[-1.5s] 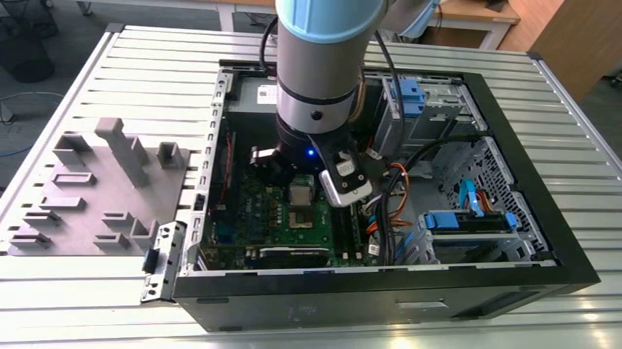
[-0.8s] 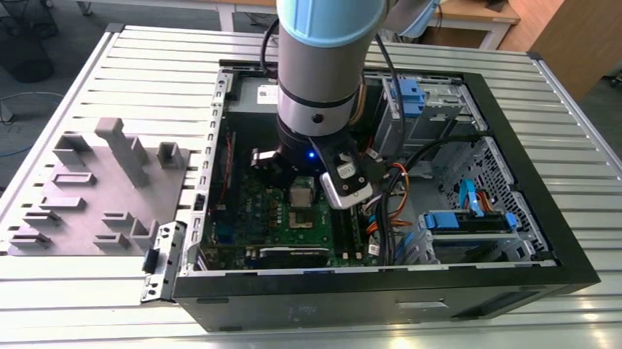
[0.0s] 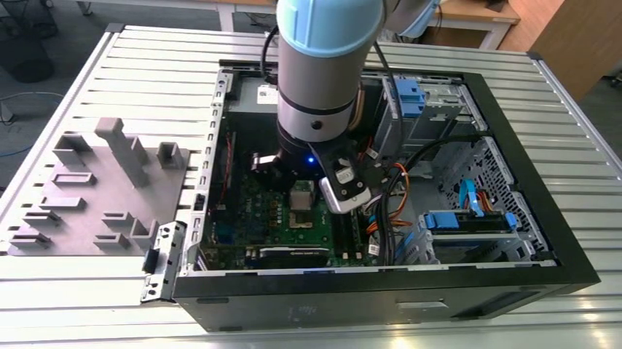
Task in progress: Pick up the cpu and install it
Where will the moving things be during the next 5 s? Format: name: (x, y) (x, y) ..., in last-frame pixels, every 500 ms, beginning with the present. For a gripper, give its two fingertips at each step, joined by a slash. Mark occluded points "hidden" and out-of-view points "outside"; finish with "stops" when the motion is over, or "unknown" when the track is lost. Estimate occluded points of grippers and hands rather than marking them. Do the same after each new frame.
silver square CPU: (300, 201) (301, 204) (301, 207) (301, 210) stops
gripper: (317, 206)/(293, 205) (317, 209)/(293, 209) (317, 215)/(293, 214) stops

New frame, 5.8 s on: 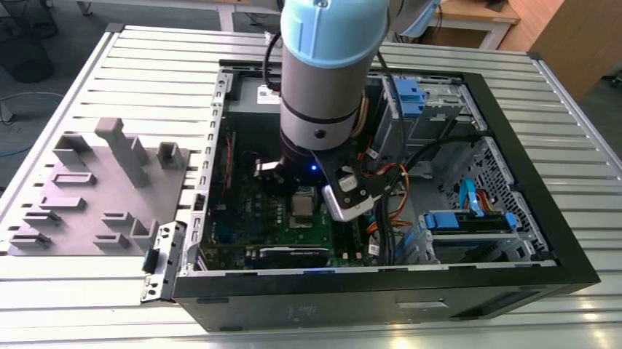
silver square CPU: (302, 206) (303, 199) (303, 195) (304, 191) (304, 188) (305, 185) (305, 183) (305, 184) stops
gripper: (319, 211)/(295, 210) (320, 205)/(295, 205) (321, 199)/(295, 199) (322, 194)/(296, 194) (323, 190)/(296, 190) (323, 189)/(296, 189) (323, 189)/(296, 188) (323, 188)/(296, 188) (323, 188)/(296, 188) (323, 191)/(296, 191) (322, 195)/(296, 194)

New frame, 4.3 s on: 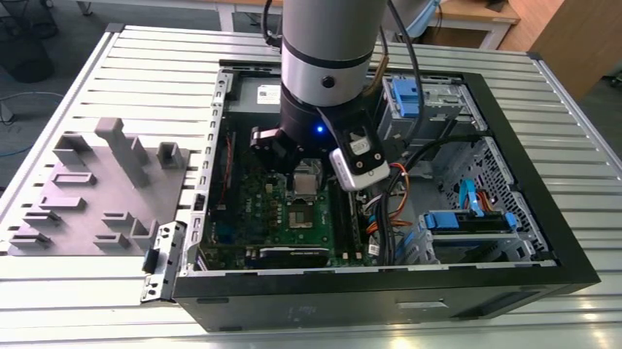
silver square CPU: (305, 184) (305, 187) (304, 190) (304, 191) (303, 192) (302, 194) (301, 197) stops
gripper: (323, 190)/(296, 190) (322, 194)/(296, 193) (322, 196)/(295, 196) (321, 196)/(295, 195) (320, 197)/(295, 196) (318, 200)/(293, 200) (317, 204)/(293, 203) stops

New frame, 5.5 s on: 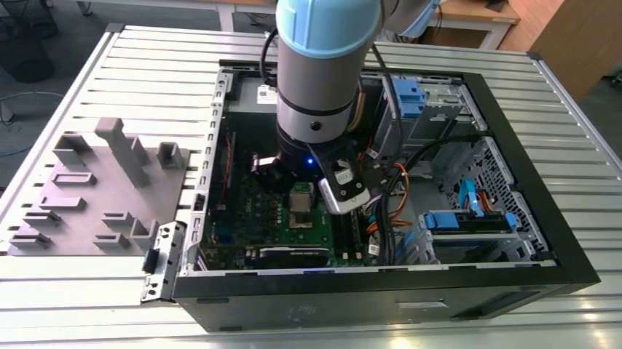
silver square CPU: (300, 202) (300, 203) (300, 204) (300, 205) (300, 207) (300, 208) (301, 210) stops
gripper: (317, 207)/(292, 207) (317, 208)/(292, 208) (316, 210)/(292, 209) (316, 211)/(292, 211) (316, 212)/(292, 212) (316, 214)/(292, 214) (318, 215)/(294, 215) stops

